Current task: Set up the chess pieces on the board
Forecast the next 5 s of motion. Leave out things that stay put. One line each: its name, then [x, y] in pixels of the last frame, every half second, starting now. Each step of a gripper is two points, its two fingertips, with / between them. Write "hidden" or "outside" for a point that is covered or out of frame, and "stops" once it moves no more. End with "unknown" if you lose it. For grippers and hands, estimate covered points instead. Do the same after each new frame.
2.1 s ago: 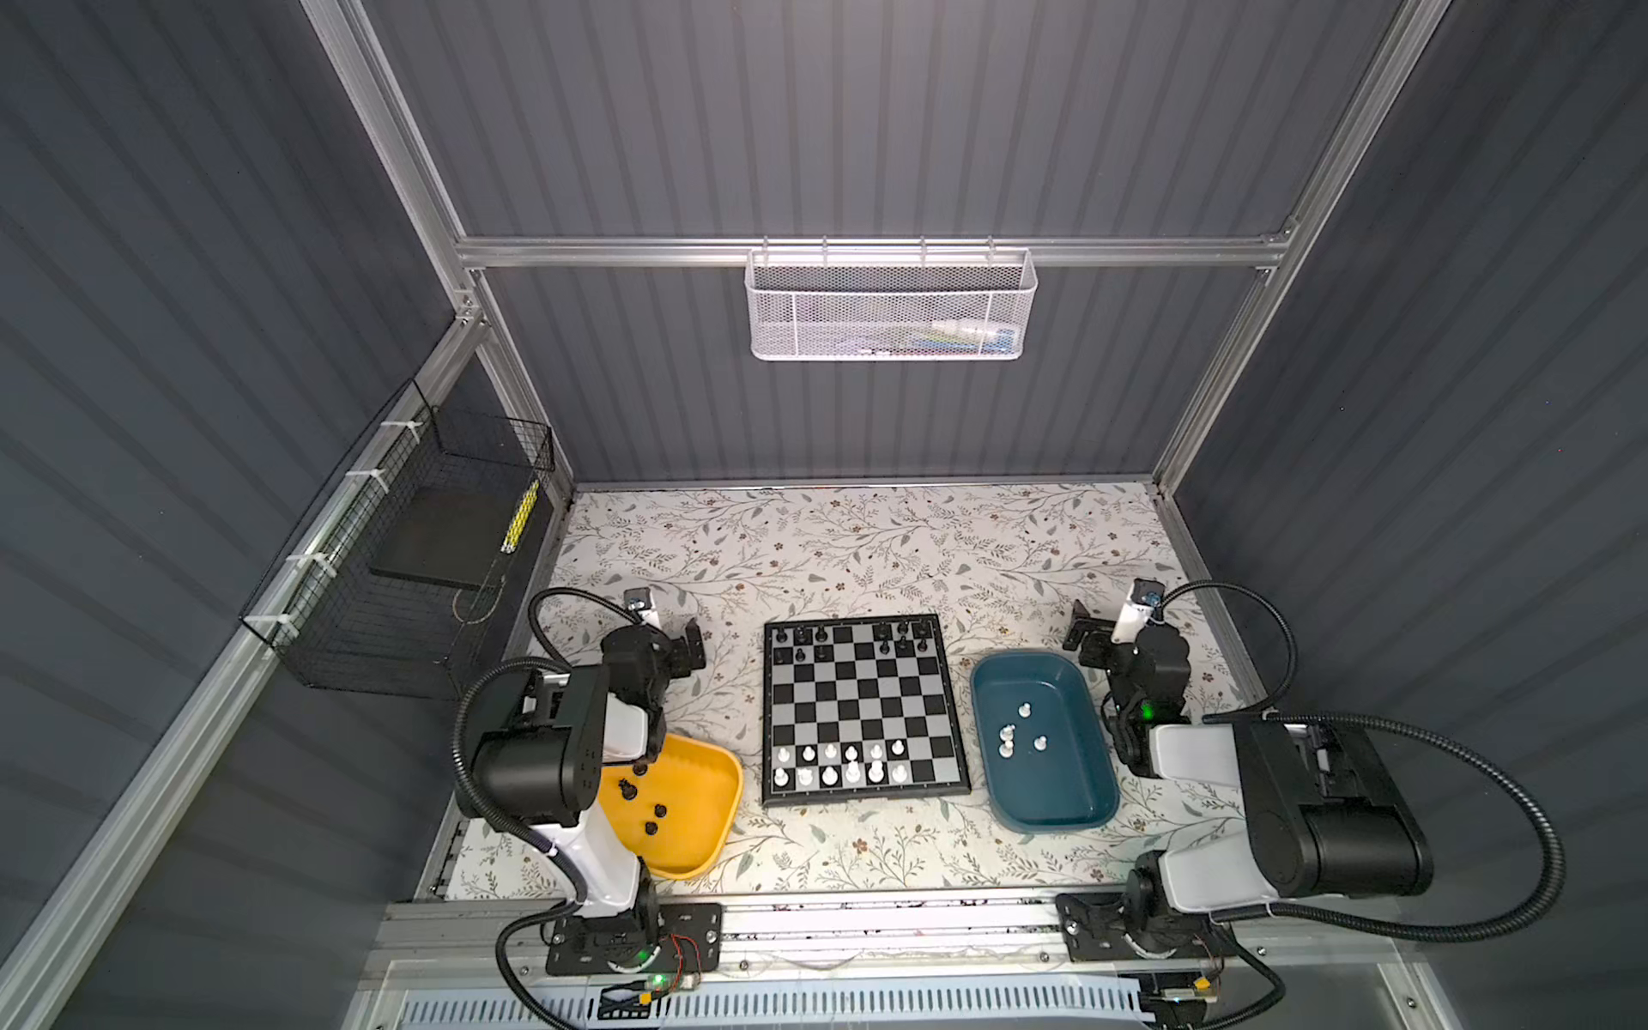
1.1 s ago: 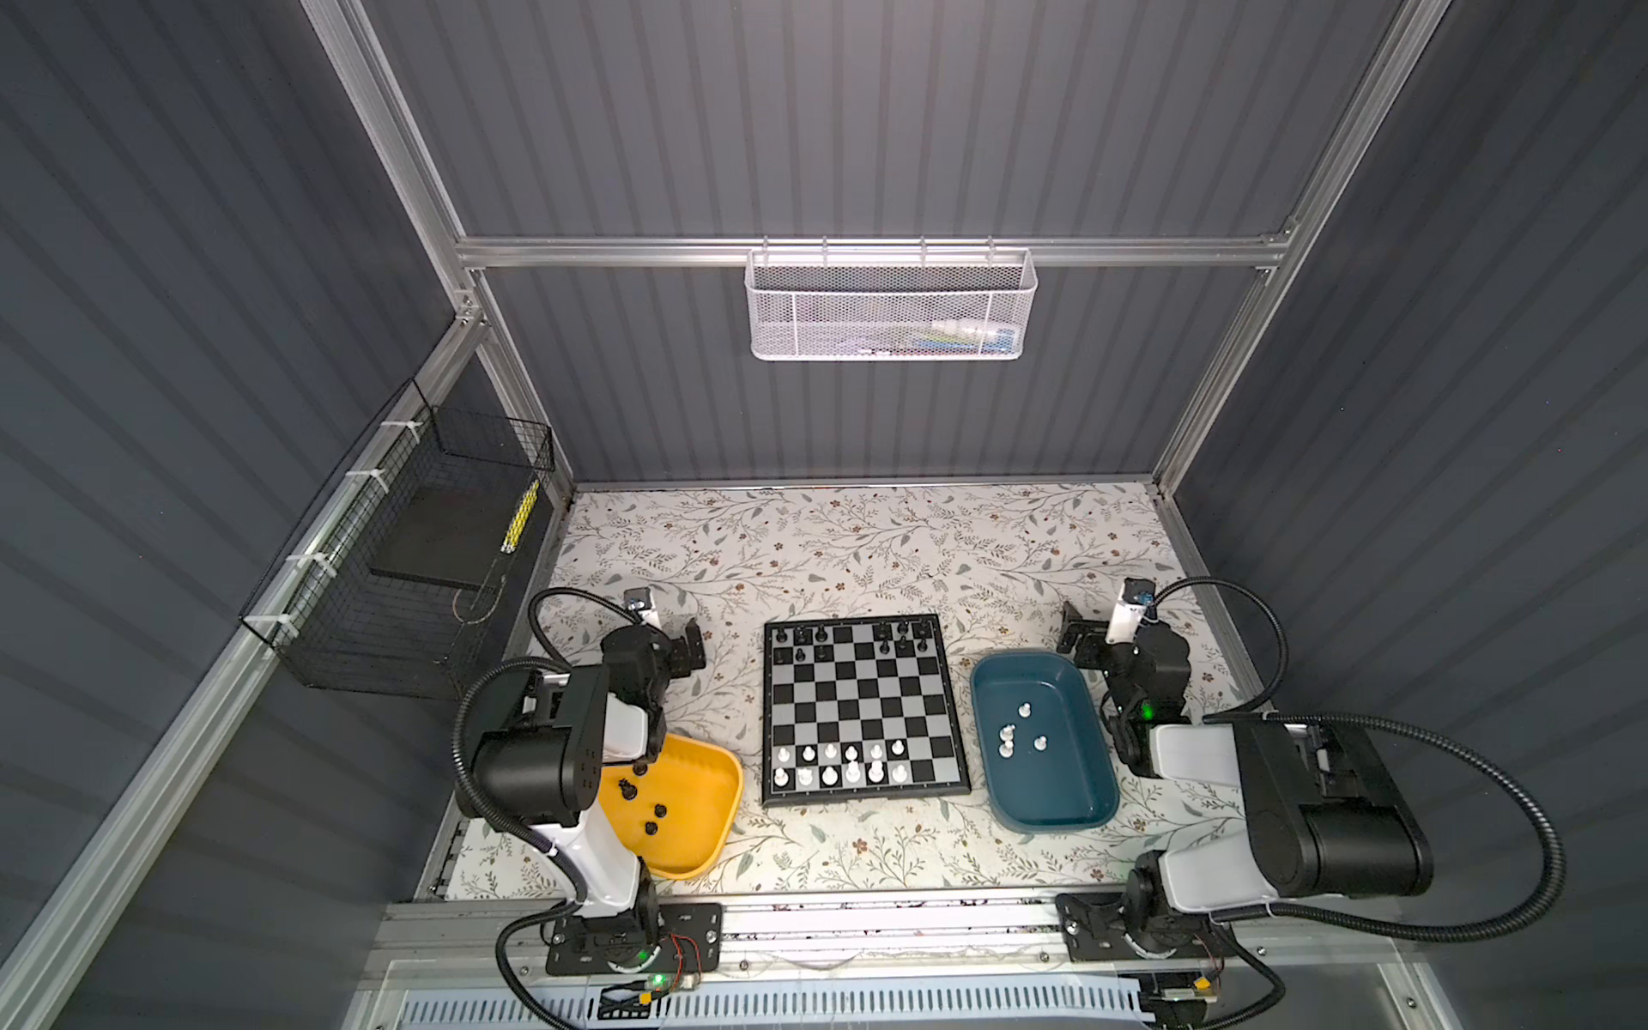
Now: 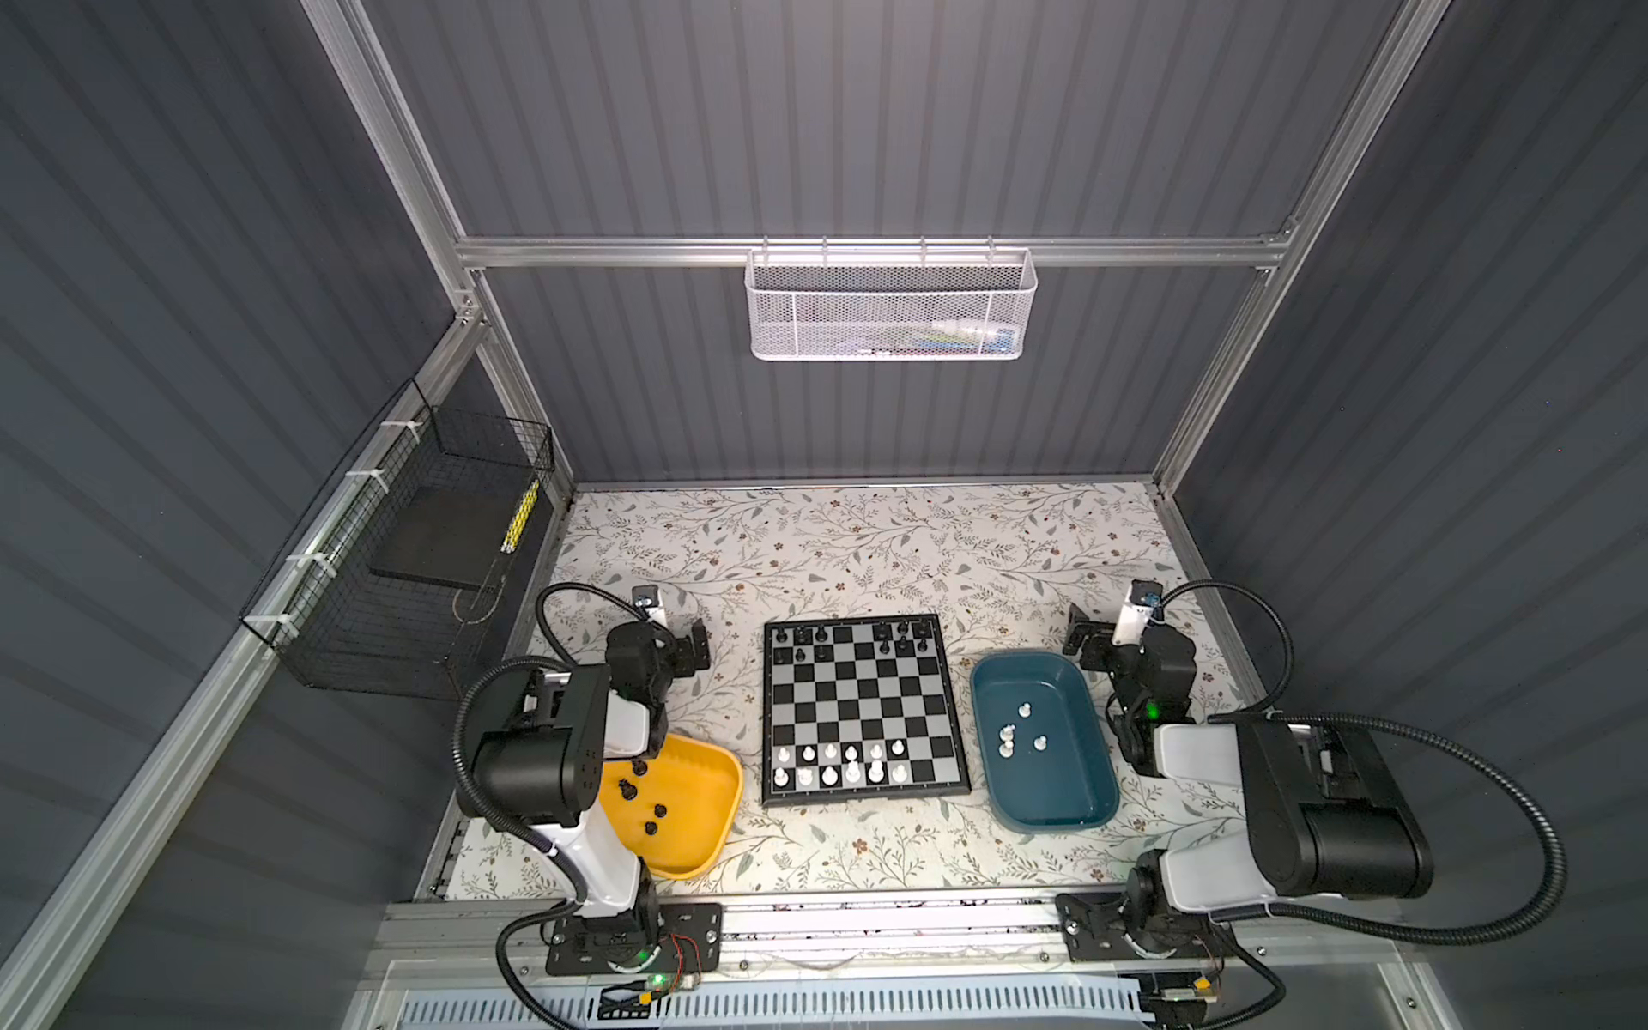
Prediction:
robot's left gripper: [641, 627]/[700, 623] [645, 596]/[704, 595] [656, 578]/[714, 589] [668, 547]/[725, 569] [689, 539]/[744, 567] [702, 551]/[757, 571] [713, 553]/[766, 574] [721, 563]/[772, 589] [721, 565]/[772, 591] stops
robot's right gripper: [1071, 608]/[1131, 613] [1079, 602]/[1140, 610] [1102, 571]/[1168, 588] [1093, 595]/[1155, 617] [1059, 633]/[1097, 643] [1045, 669]/[1082, 678] [1028, 685]/[1064, 693] [1027, 697]/[1054, 703] [1023, 704]/[1047, 709] stops

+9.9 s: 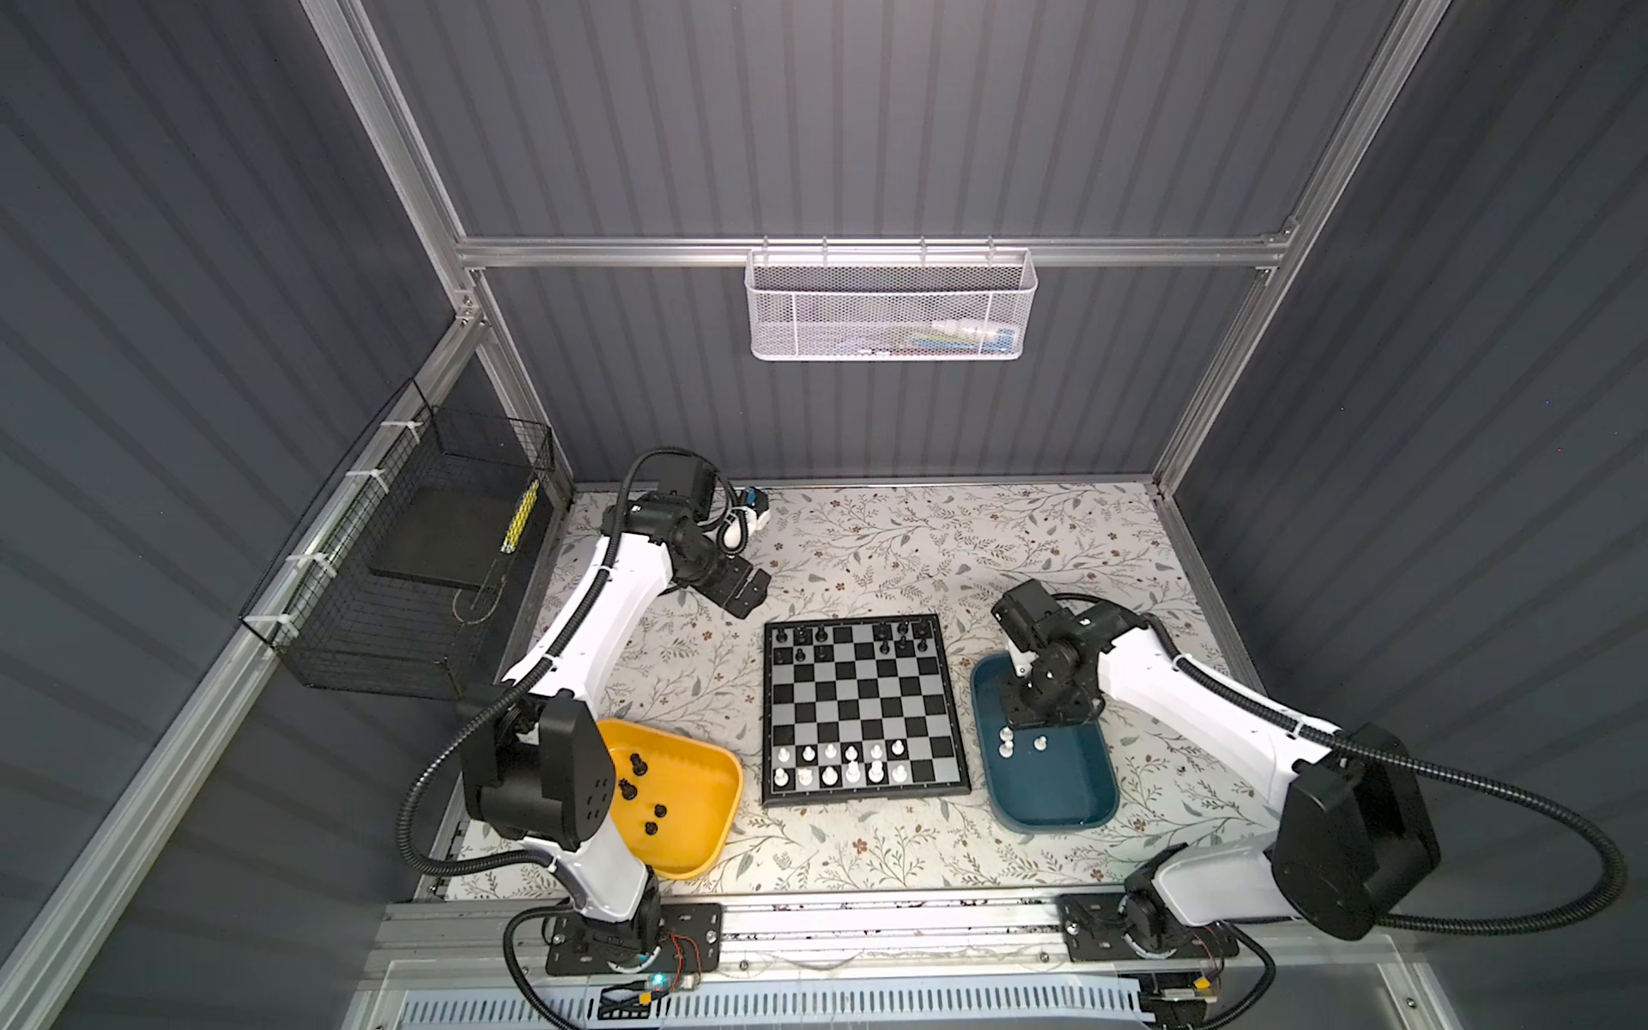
robot's right gripper: [1019, 718]/[1023, 718] [995, 719]/[999, 719] [967, 719]/[971, 718] [945, 724]/[949, 722] [930, 730]/[933, 729] [922, 737]/[925, 736] [917, 741]/[921, 739] [914, 745]/[921, 742] [912, 746]/[924, 742] [912, 741]/[926, 736] [909, 718]/[924, 713]

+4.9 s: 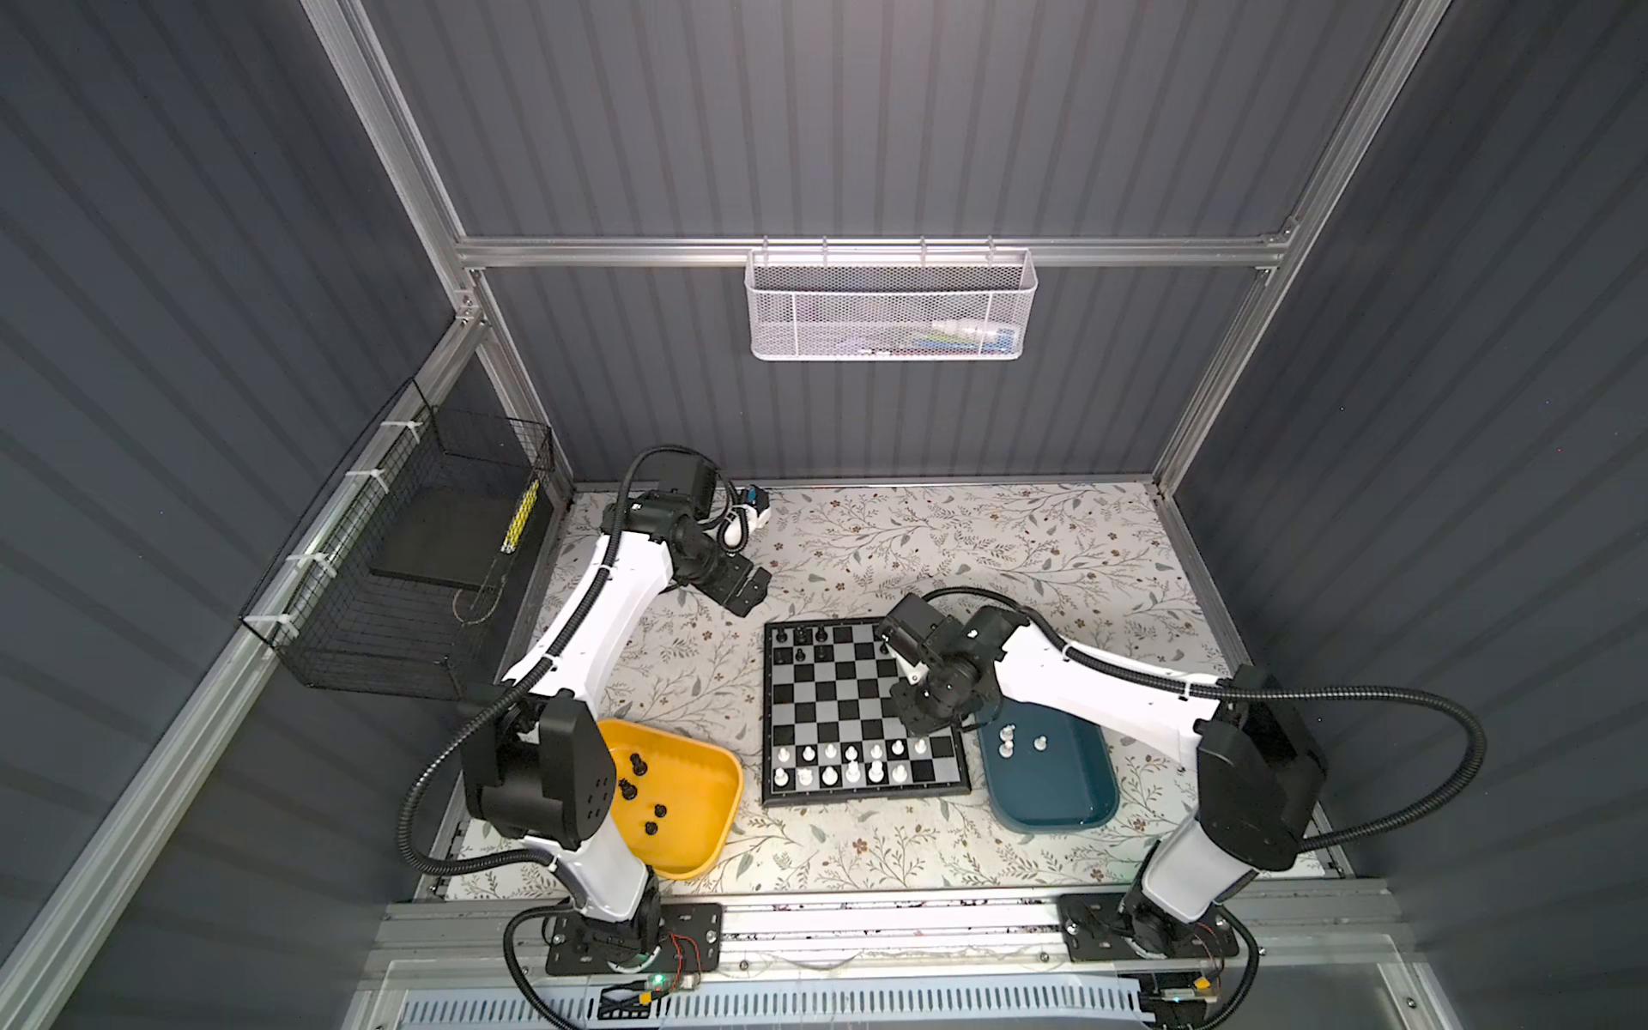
robot's right gripper: [908, 723]/[923, 717] [981, 684]/[998, 682] [1018, 725]/[1038, 726] [1006, 721]/[1026, 723] [1004, 725]/[1025, 727] [1000, 726]/[1022, 728] [996, 729]/[1018, 731] stops

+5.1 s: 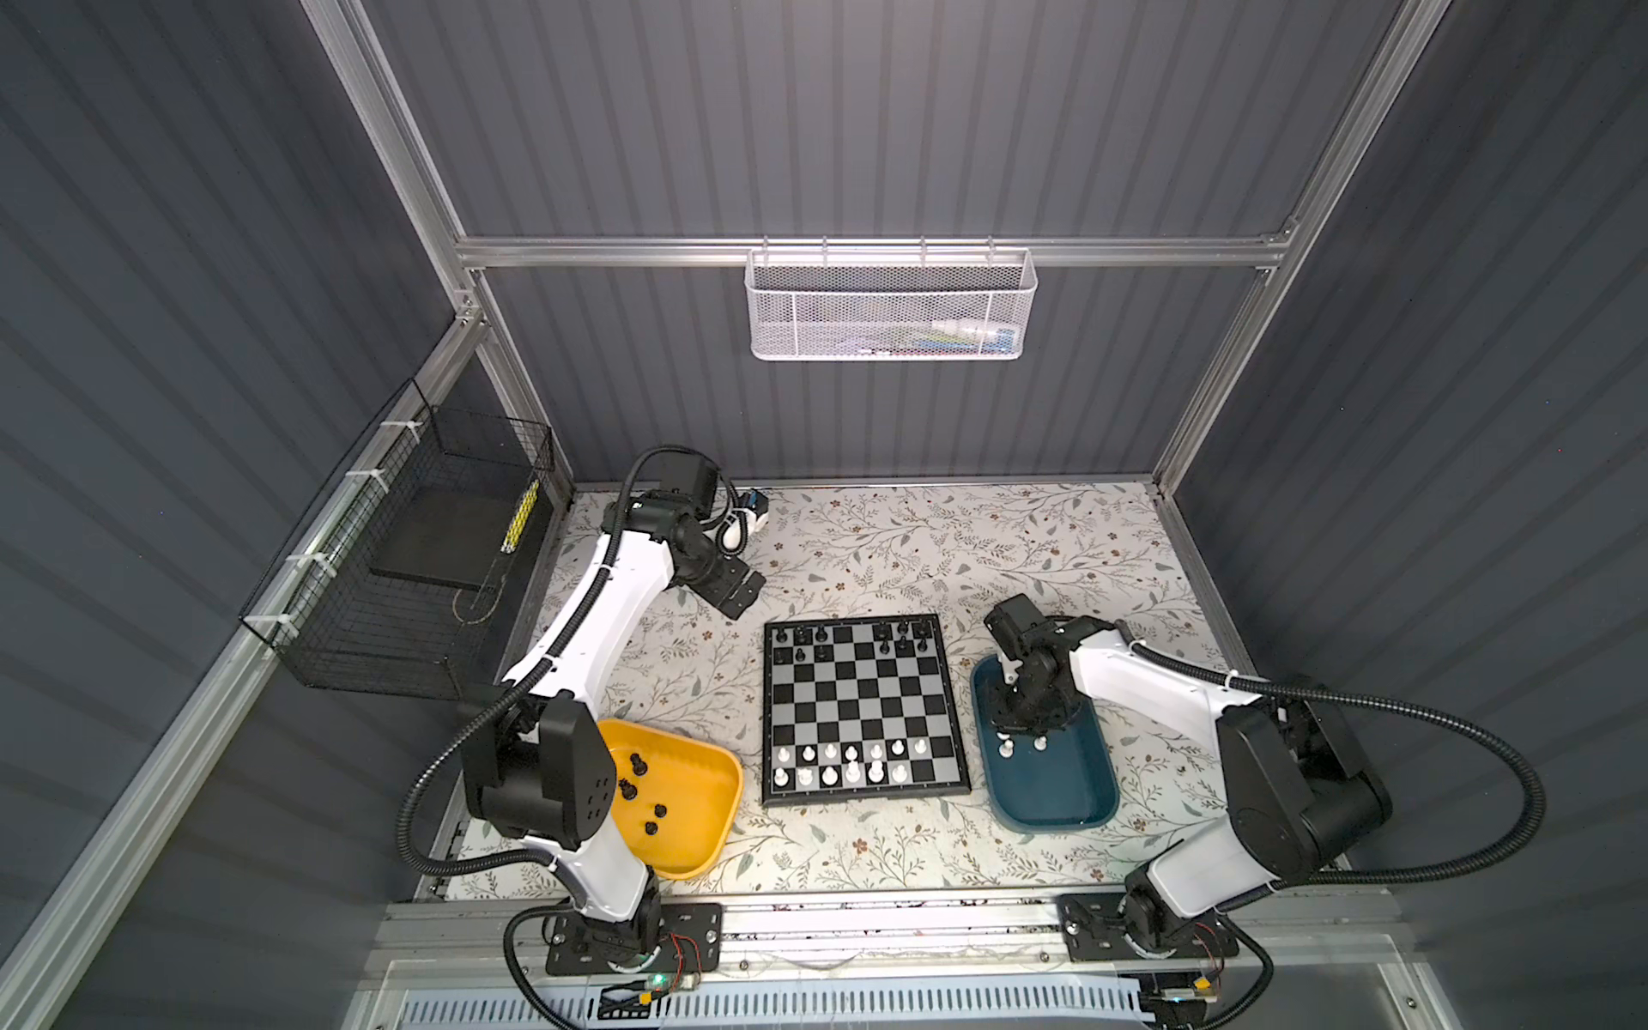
robot's left gripper: [703, 563]/[753, 600] [703, 563]/[753, 600] [703, 563]/[753, 600] [703, 564]/[753, 602] [703, 567]/[752, 604] [702, 566]/[751, 604] [703, 568]/[752, 605] [713, 564]/[761, 600] [747, 587]/[787, 621] [769, 581]/[804, 614] [770, 578]/[805, 611]
robot's right gripper: [1000, 728]/[1008, 729] [1002, 724]/[1007, 724] [1002, 723]/[1008, 723] [1000, 725]/[1009, 725] [1004, 723]/[1008, 723] [1011, 718]/[1015, 718] [1012, 707]/[1017, 707] [987, 709]/[992, 708] [957, 725]/[962, 724] [938, 738]/[943, 737] [929, 756]/[933, 754]

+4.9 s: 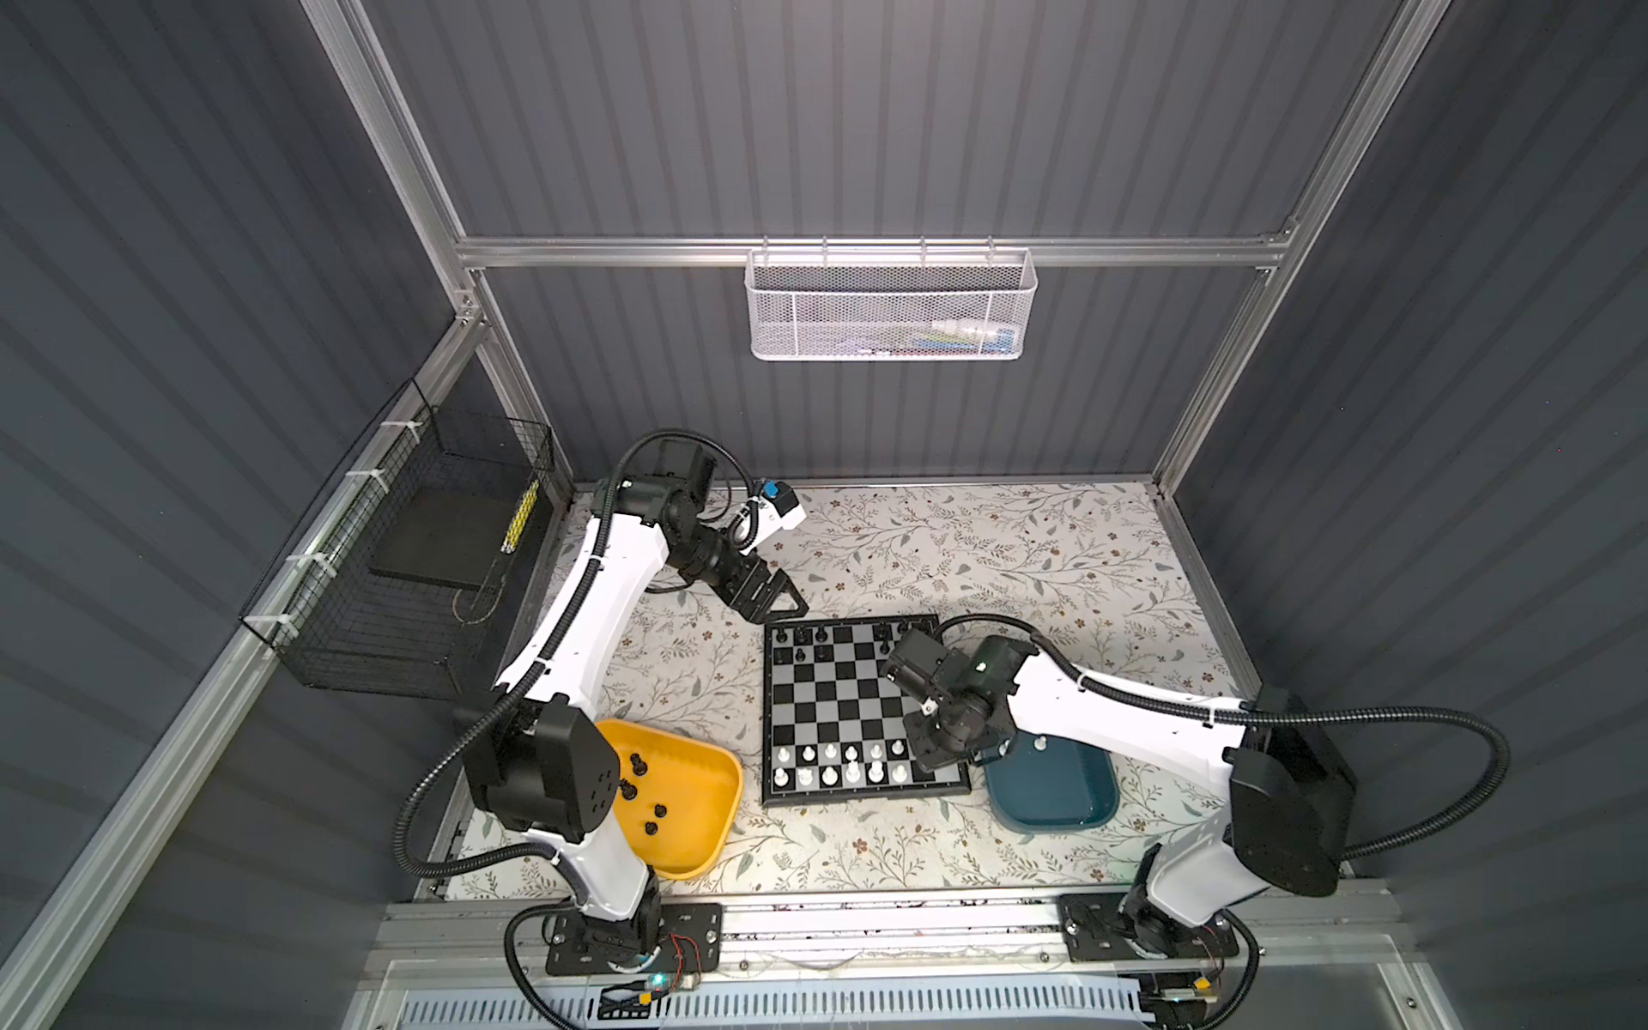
robot's right gripper: [931, 752]/[935, 751] [924, 763]/[929, 761] [923, 768]/[929, 766] [920, 770]/[929, 767] [916, 771]/[932, 765] [919, 751]/[936, 746] [1008, 718]/[1025, 717] [1012, 733]/[1028, 733] [1005, 738]/[1019, 738] stops

